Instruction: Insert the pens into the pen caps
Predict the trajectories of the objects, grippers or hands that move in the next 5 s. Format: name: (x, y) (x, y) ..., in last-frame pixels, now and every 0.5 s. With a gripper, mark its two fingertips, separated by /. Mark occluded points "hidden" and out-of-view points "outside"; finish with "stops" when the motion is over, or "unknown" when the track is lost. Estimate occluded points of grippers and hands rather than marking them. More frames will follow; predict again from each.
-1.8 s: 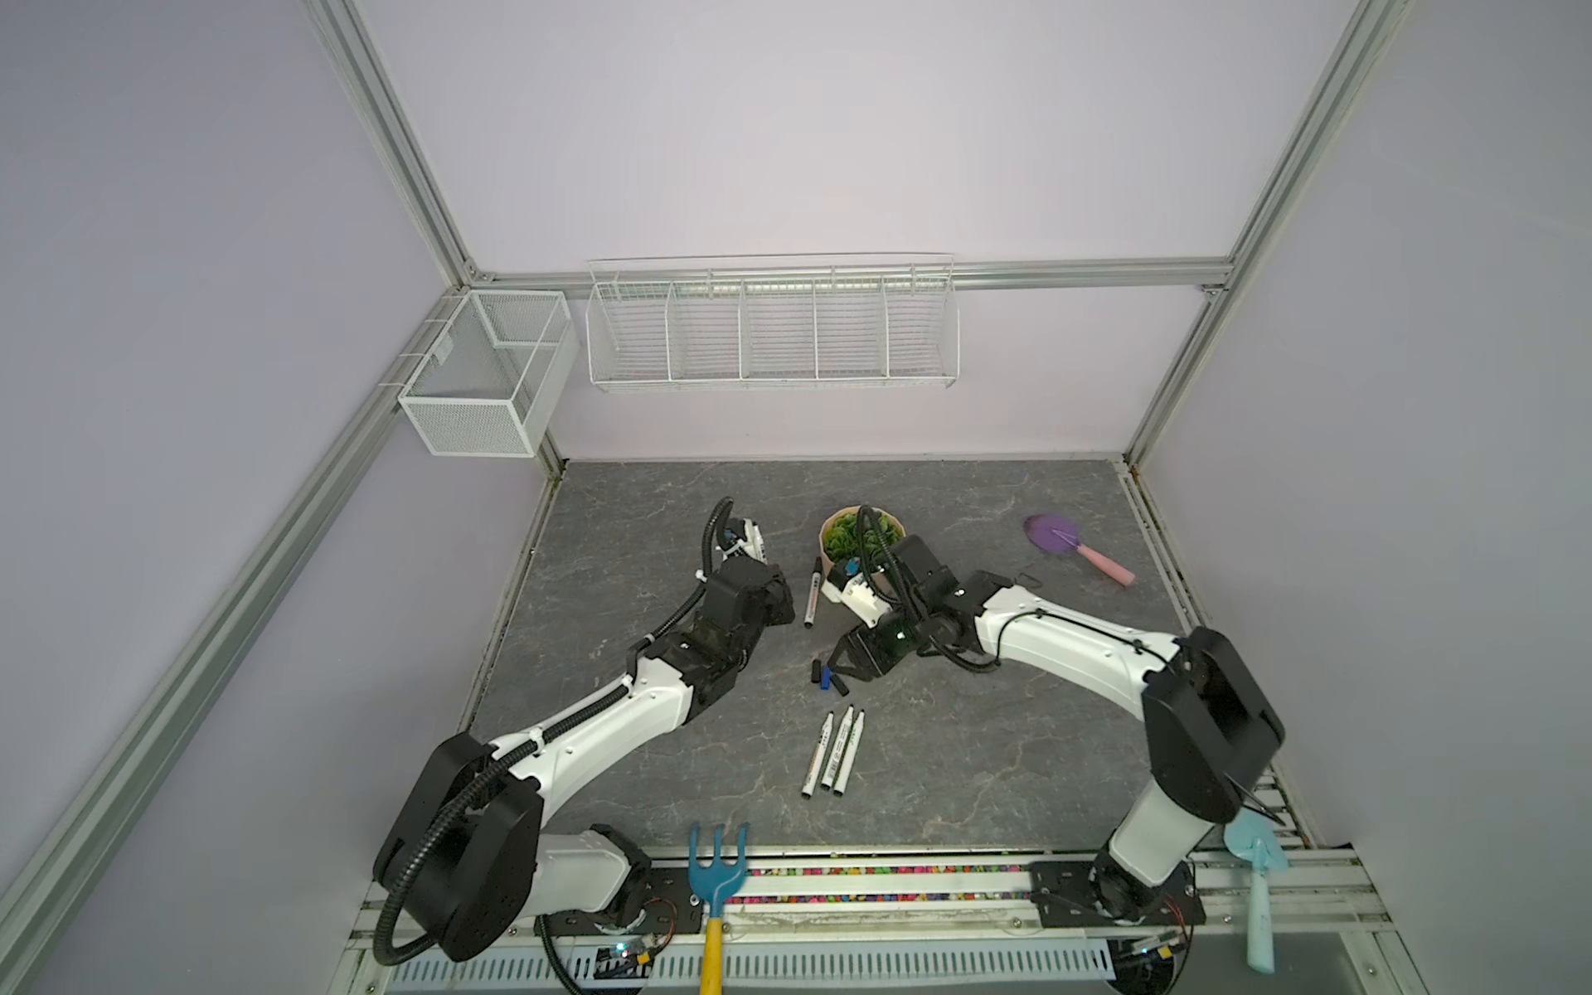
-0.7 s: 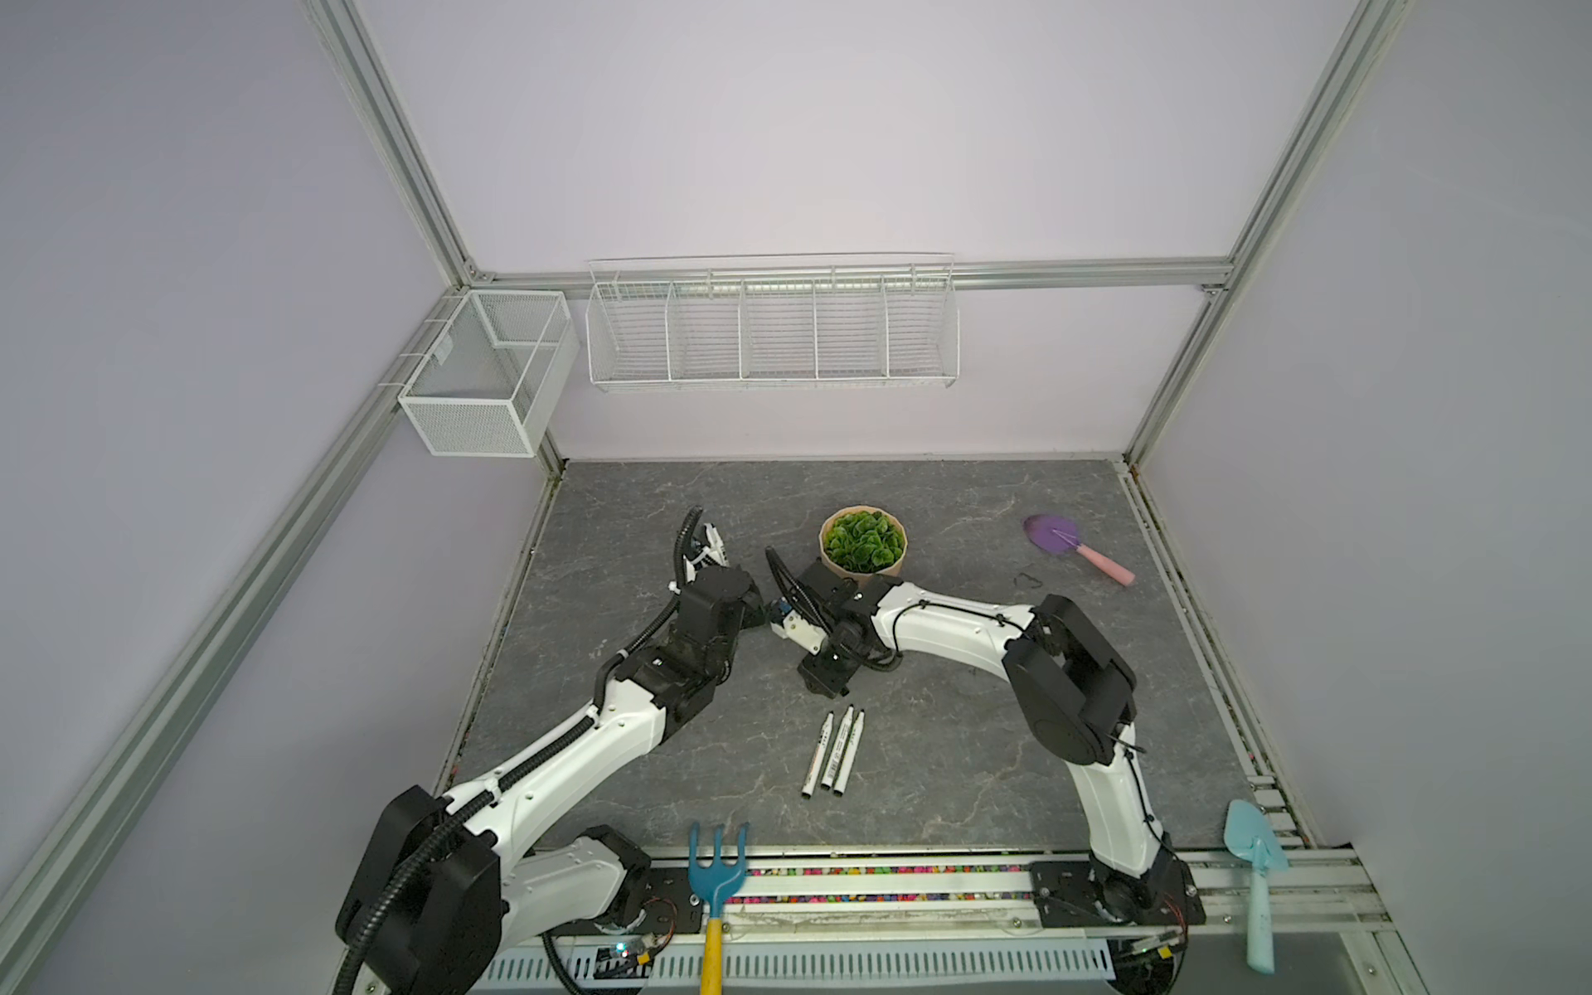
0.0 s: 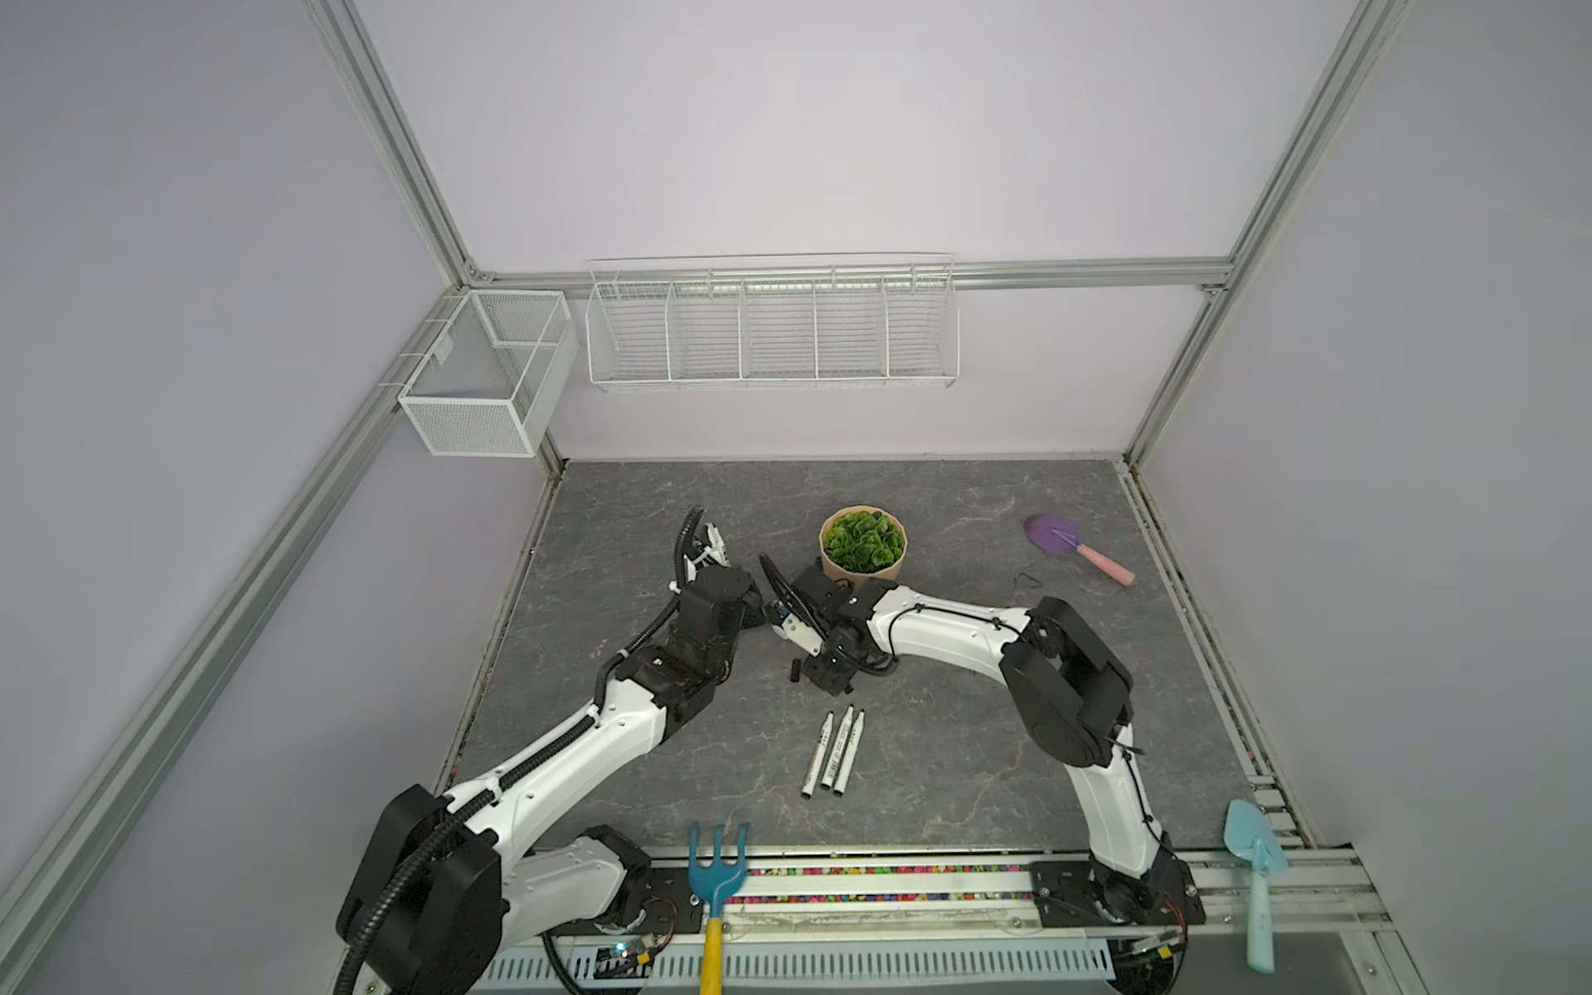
white marker pen: (716, 547) (738, 550) (759, 553) (787, 559) (841, 579) (863, 587) (863, 587) (866, 581) (869, 575) stops
black pen cap: (796, 669) (780, 667) (764, 666) (751, 664) hidden hidden hidden hidden hidden hidden hidden
robot's left gripper: (728, 572)/(737, 571) (728, 573)/(736, 572) (731, 571)/(739, 570) (807, 584)/(814, 585) (867, 608)/(873, 612) (868, 609)/(874, 612) (868, 608)/(874, 612) (870, 601)/(876, 605) (879, 590)/(884, 593) (883, 577)/(888, 582) (885, 567)/(892, 572)
robot's right gripper: (821, 680)/(833, 664) (817, 675)/(828, 660) (814, 666)/(818, 660) (880, 525)/(884, 523) (875, 519)/(878, 519) (863, 533)/(866, 532) (864, 542)/(867, 541) (865, 544)/(868, 543) (870, 539)/(872, 537) (874, 533)/(876, 531) (872, 557)/(879, 550)

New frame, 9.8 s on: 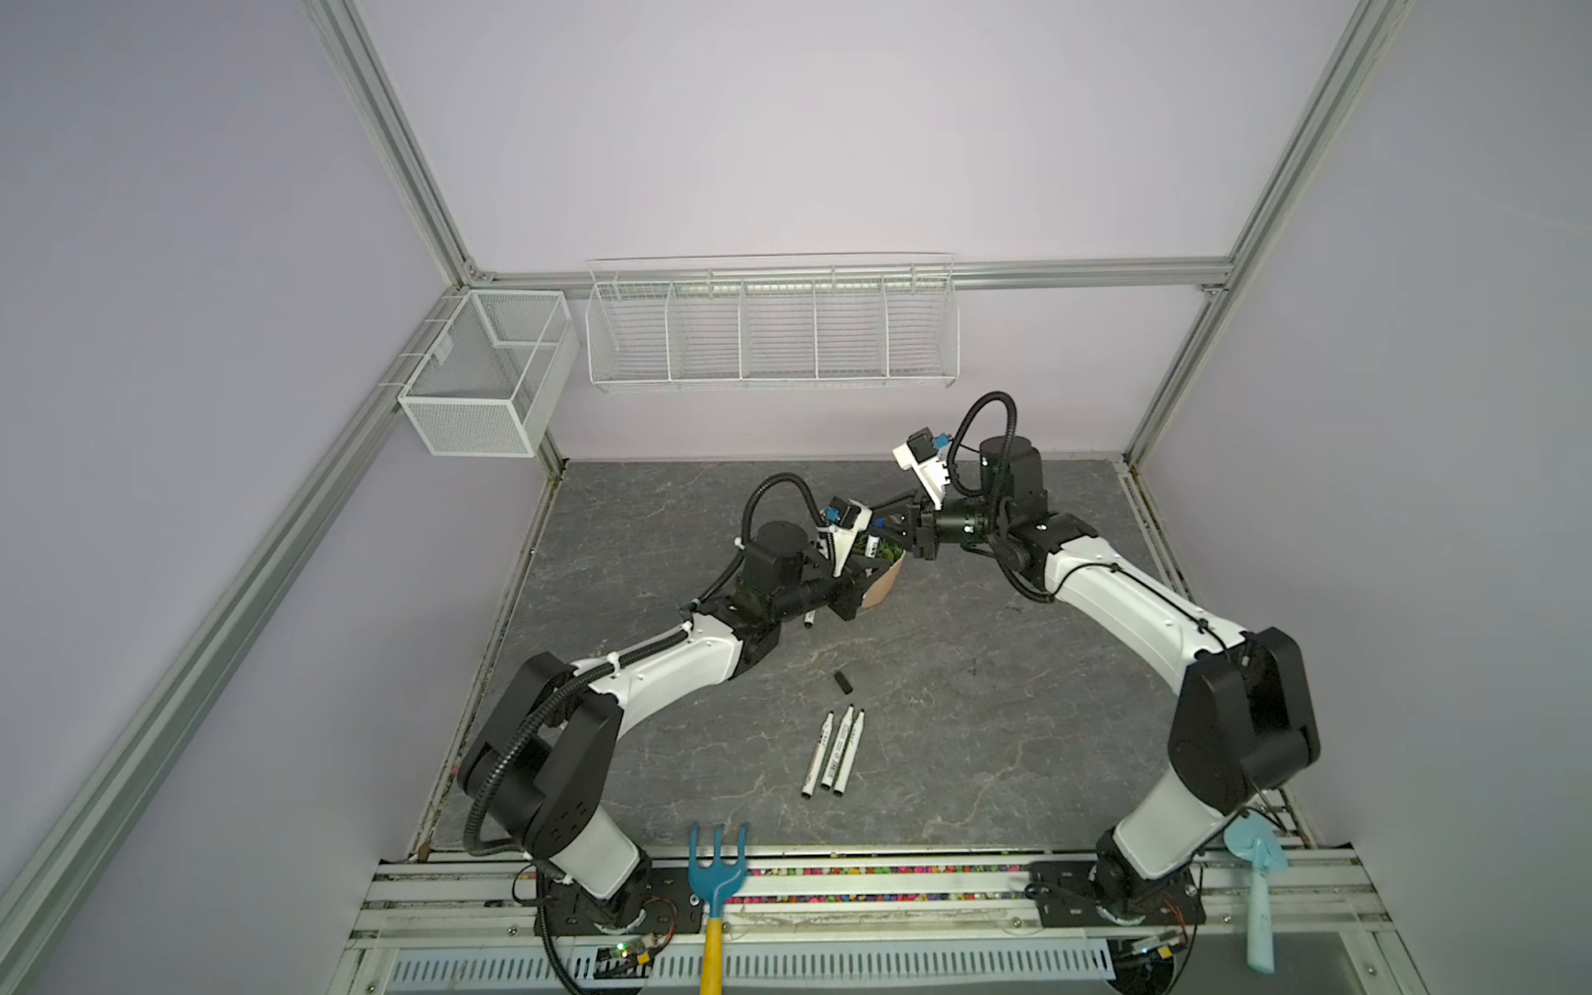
white marker pen: (871, 550) (872, 555) (873, 562) (847, 566) (803, 569) hidden hidden hidden (791, 602) stops
blue pen cap: (878, 527) (882, 531) (886, 536) (857, 540) (806, 543) hidden hidden hidden (793, 572) stops
robot's left gripper: (879, 553)/(884, 557) (877, 551)/(883, 556) (884, 567)/(889, 573) (846, 556)/(852, 559) (792, 584)/(799, 583) (795, 592)/(802, 592) (791, 597)/(807, 597) (796, 627)/(827, 636) (803, 691)/(839, 712) (805, 711)/(831, 726) (805, 725)/(816, 731)
robot's right gripper: (860, 529)/(862, 526) (861, 528)/(863, 524) (880, 537)/(881, 535) (879, 528)/(886, 530) (904, 518)/(920, 521) (907, 533)/(925, 536) (907, 539)/(926, 541) stops

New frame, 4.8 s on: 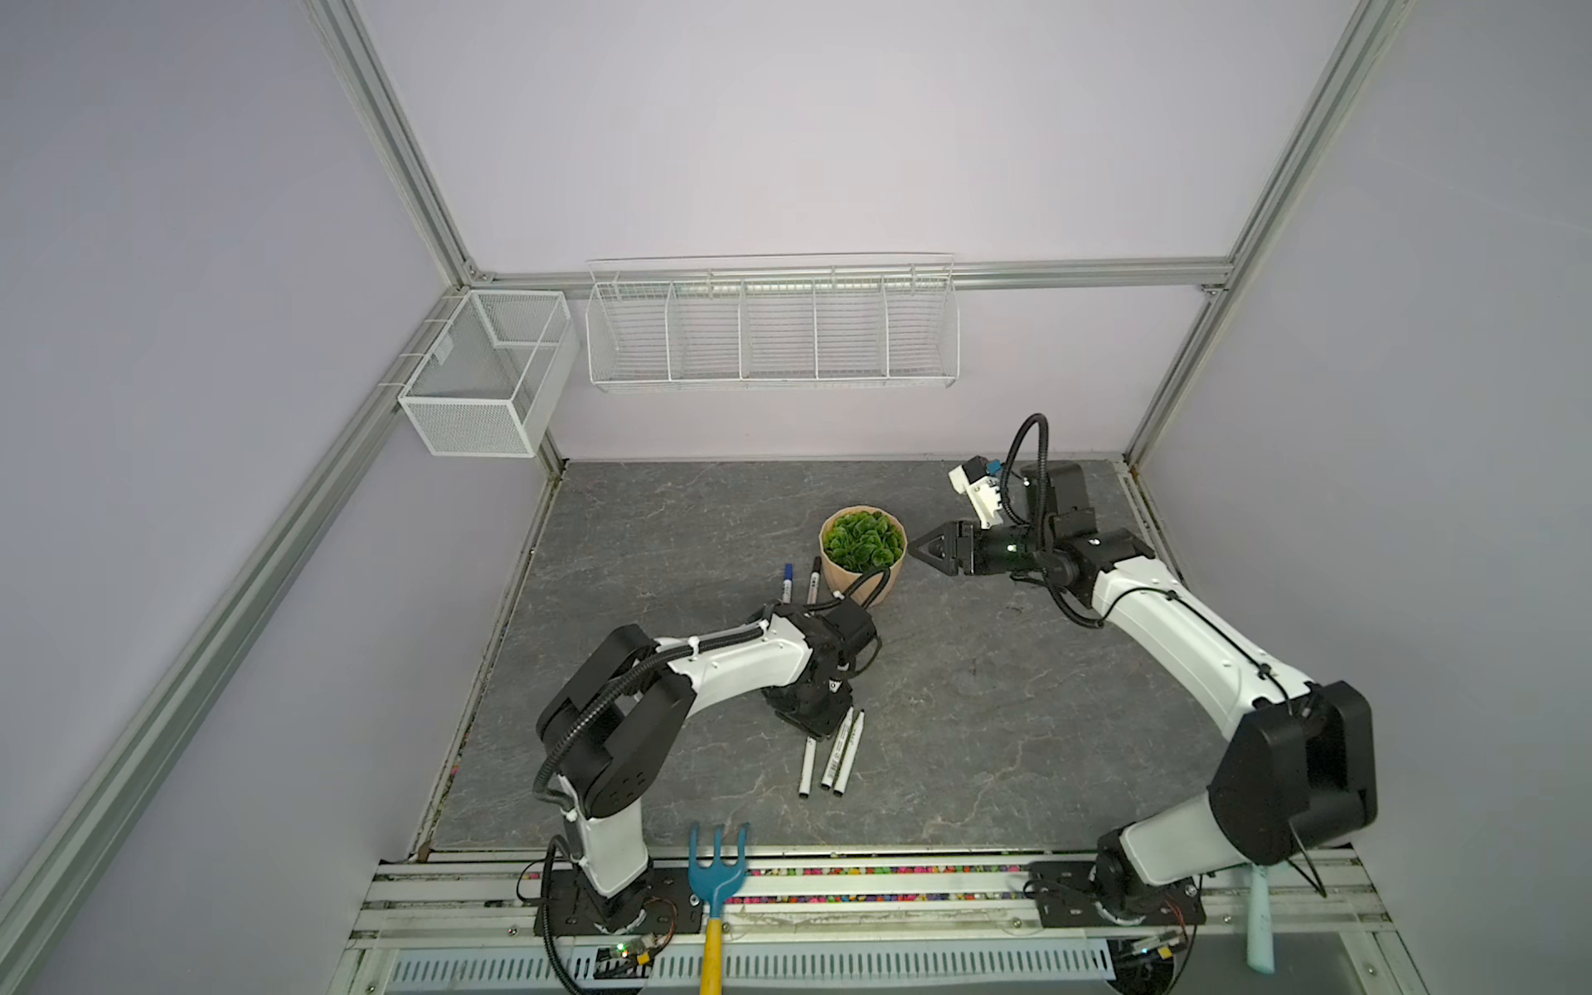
white marker pen: (808, 754) (803, 739) (826, 704) (829, 693) (828, 692) (835, 677) (838, 648) (845, 622) (857, 610) stops
black pen cap: hidden hidden (895, 677) (922, 673) (933, 672) (934, 670) (912, 601) (883, 543) (868, 547) stops
robot's left gripper: (805, 724)/(823, 735) (816, 713)/(820, 716) (828, 669)/(850, 680) (820, 694)/(837, 704) (821, 699)/(826, 702) (833, 675)/(838, 678) (840, 655)/(844, 658) (845, 619)/(850, 621) (859, 611)/(863, 614) stops
robot's right gripper: (909, 548)/(930, 549) (914, 545)/(936, 545) (917, 546)/(938, 547) (933, 566)/(958, 568) (923, 667)/(952, 664) (932, 664)/(939, 662) (906, 587)/(910, 586) (875, 535)/(878, 534) (861, 535)/(864, 534) stops

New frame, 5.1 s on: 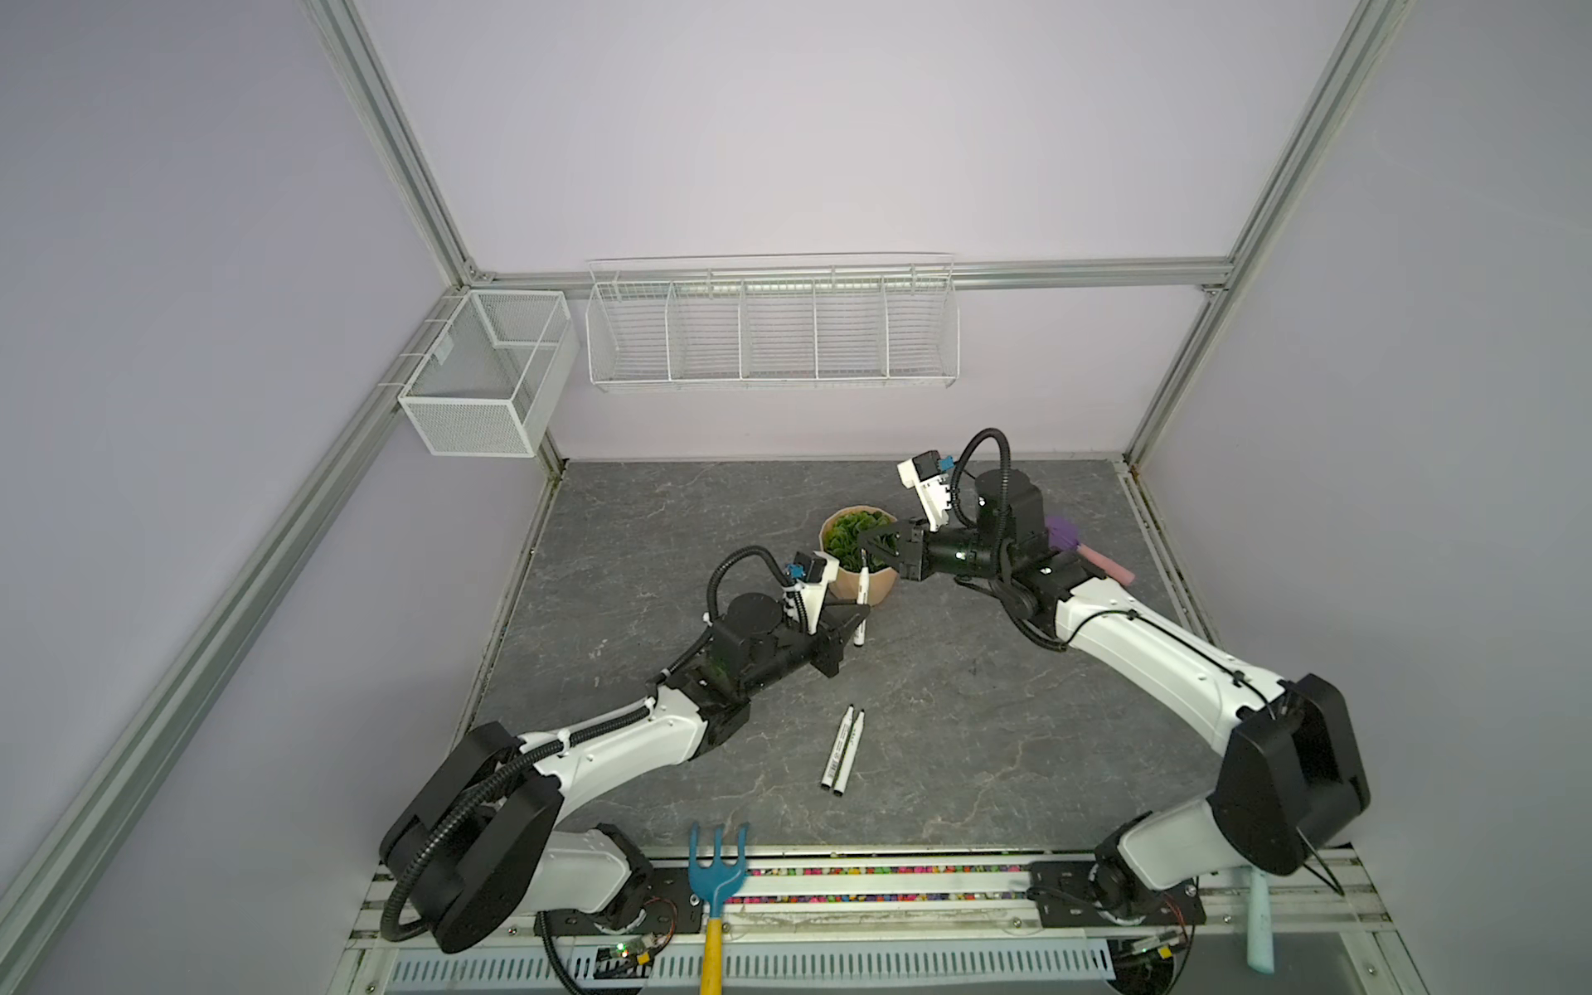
robot's left gripper: (861, 607)/(866, 610) (868, 599)/(873, 602) (870, 596)/(875, 599) (868, 597)/(872, 600) (868, 596)/(872, 600) (869, 596)/(873, 600) (874, 584)/(878, 588) (880, 574)/(884, 578) stops
robot's right gripper: (858, 538)/(860, 538) (865, 546)/(867, 544) (870, 549)/(874, 546) (868, 555)/(875, 550) (867, 555)/(877, 549) (868, 549)/(881, 542) stops

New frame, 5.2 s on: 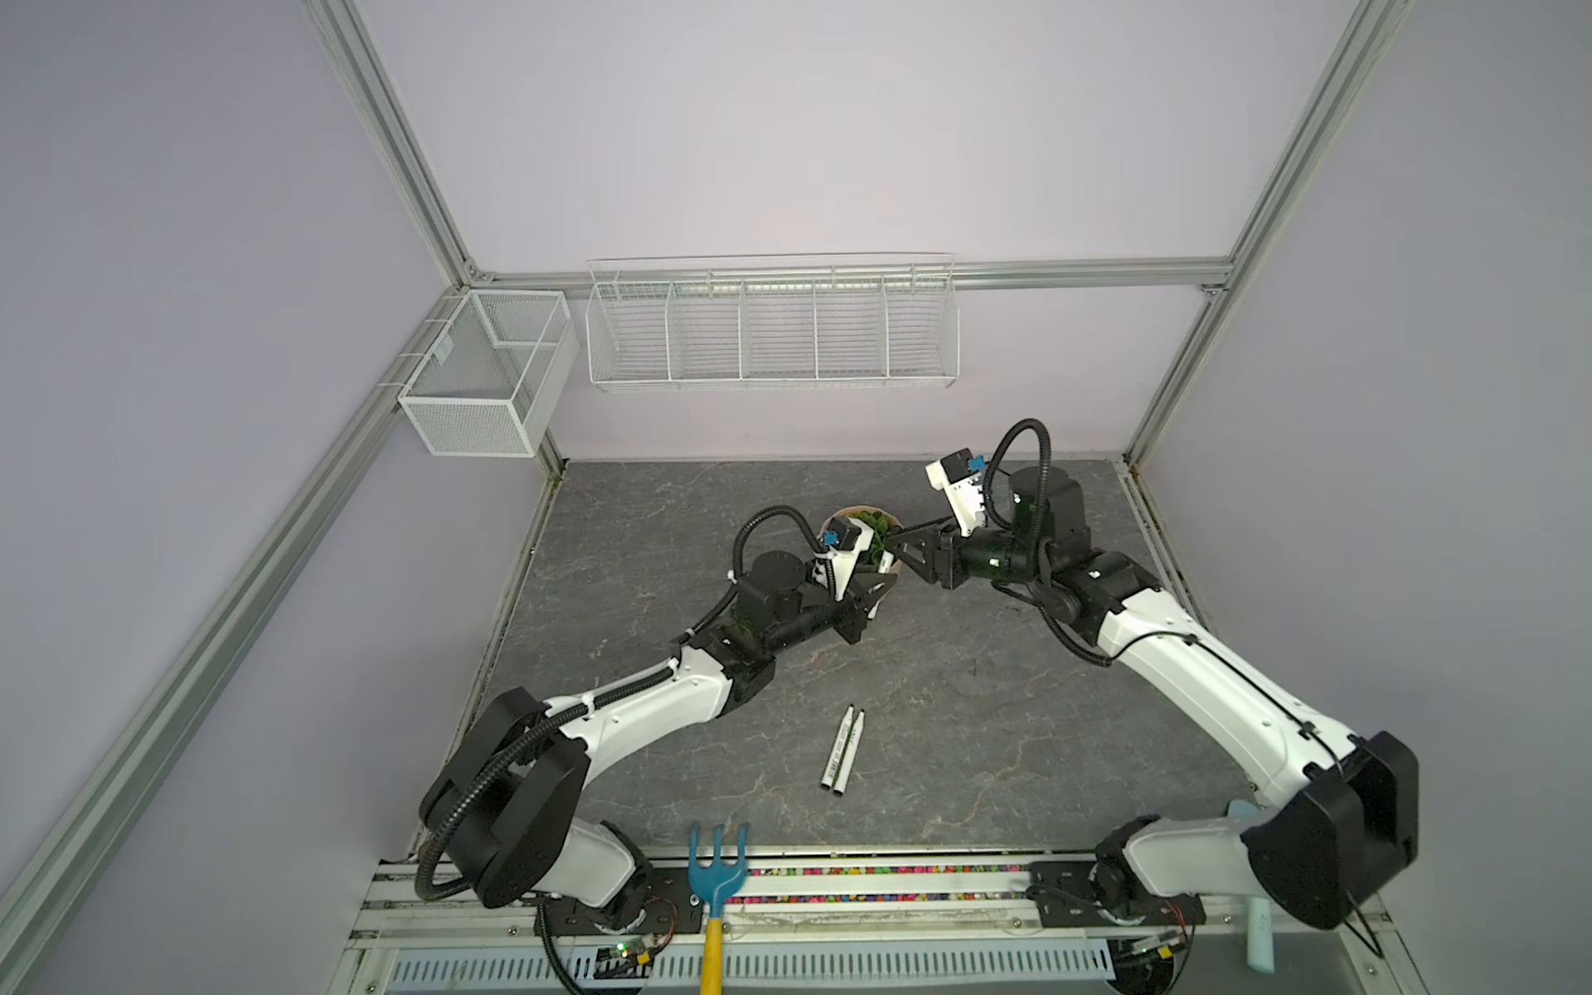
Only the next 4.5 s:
white marker pen: (878, 582) (878, 584) (869, 578) (859, 579) (851, 570) (847, 565) (844, 559) (837, 555) (808, 559) (797, 597)
black pen cap: (891, 542) (891, 540) (881, 540) (869, 540) (861, 535) (852, 527) (843, 518) (832, 511) (808, 517) hidden
robot's left gripper: (888, 574)/(894, 579) (887, 576)/(892, 581) (876, 571)/(883, 575) (864, 564)/(871, 569) (858, 556)/(865, 561) (851, 559)/(857, 563) (871, 557)/(877, 561) (837, 546)/(843, 549) (812, 565)/(818, 566) (801, 591)/(808, 592)
robot's right gripper: (886, 543)/(902, 536) (883, 536)/(892, 533) (874, 537)/(877, 535) (864, 543)/(868, 540) (854, 541)/(857, 538) (852, 545)/(855, 541) (865, 534)/(867, 531) (890, 543)/(903, 541) (906, 543)/(924, 544) (914, 552)/(933, 552)

